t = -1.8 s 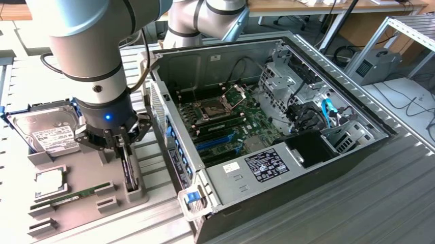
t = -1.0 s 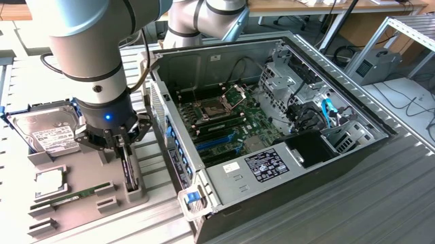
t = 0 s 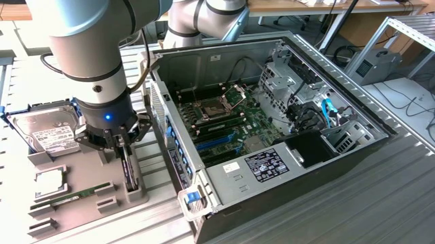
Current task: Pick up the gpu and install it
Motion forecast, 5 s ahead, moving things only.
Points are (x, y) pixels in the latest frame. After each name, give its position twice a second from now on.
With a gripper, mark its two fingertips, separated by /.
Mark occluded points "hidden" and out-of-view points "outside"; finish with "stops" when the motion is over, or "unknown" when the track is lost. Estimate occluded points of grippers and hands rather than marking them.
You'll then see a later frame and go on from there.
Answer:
graphics card with metal bracket: (127, 163) (127, 163) (127, 162) (126, 161) (126, 159) (126, 158) (125, 157) (125, 156) (124, 155) (124, 154) (123, 151)
gripper: (129, 152)/(121, 154) (129, 152)/(120, 154) (129, 151)/(120, 153) (128, 149)/(120, 151) (128, 148)/(119, 150) (127, 147)/(119, 149) (127, 145)/(118, 148) (127, 144)/(118, 147) stops

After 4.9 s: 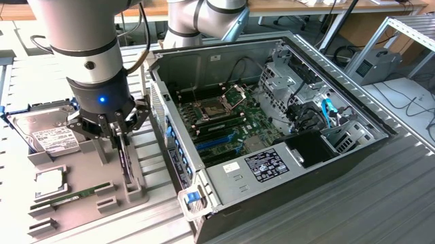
graphics card with metal bracket: (124, 153) (121, 144) (118, 135) (117, 131) (116, 128) (116, 127) (116, 126) (115, 125) (115, 123) stops
gripper: (126, 142)/(117, 144) (124, 136)/(115, 138) (122, 128)/(113, 131) (121, 122)/(110, 124) (120, 120)/(110, 122) (120, 119)/(109, 121) (119, 118)/(109, 120) (119, 117)/(109, 119) (119, 116)/(108, 118) stops

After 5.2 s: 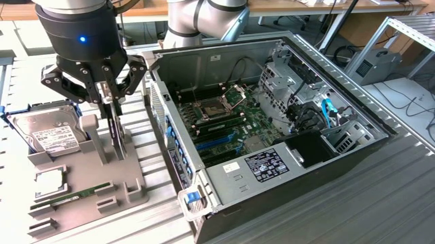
graphics card with metal bracket: (114, 119) (114, 118) (113, 116) (113, 114) (113, 113) (112, 111) (112, 110) (111, 109) (111, 107) stops
gripper: (118, 112)/(107, 115) (118, 111)/(107, 113) (117, 110)/(106, 112) (117, 109)/(106, 111) (116, 107)/(106, 109) (116, 106)/(105, 108) (116, 104)/(105, 106) (115, 103)/(104, 105) (115, 102)/(104, 104) stops

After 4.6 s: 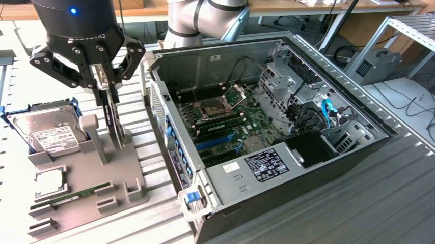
graphics card with metal bracket: (110, 105) (110, 104) (110, 103) (109, 102) (109, 100) (109, 98) (108, 96) (107, 94) stops
gripper: (115, 100)/(103, 102) (114, 99)/(103, 101) (114, 98)/(103, 100) (114, 97)/(102, 99) (113, 96)/(102, 98) (113, 94)/(101, 96) (112, 92)/(100, 94) (112, 89)/(100, 92) stops

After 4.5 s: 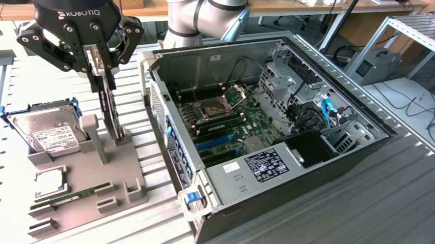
graphics card with metal bracket: (107, 91) (109, 91) (111, 91) (114, 90) (116, 90) (119, 90) (122, 89) (124, 89) (126, 88) (128, 85) (128, 83)
gripper: (111, 87)/(99, 89) (111, 87)/(99, 89) (114, 86)/(102, 89) (117, 86)/(105, 88) (121, 85)/(109, 87) (123, 85)/(112, 87) (126, 84)/(114, 86) (128, 84)/(117, 86) (130, 83)/(119, 85) (131, 80)/(119, 82) (131, 78)/(119, 80)

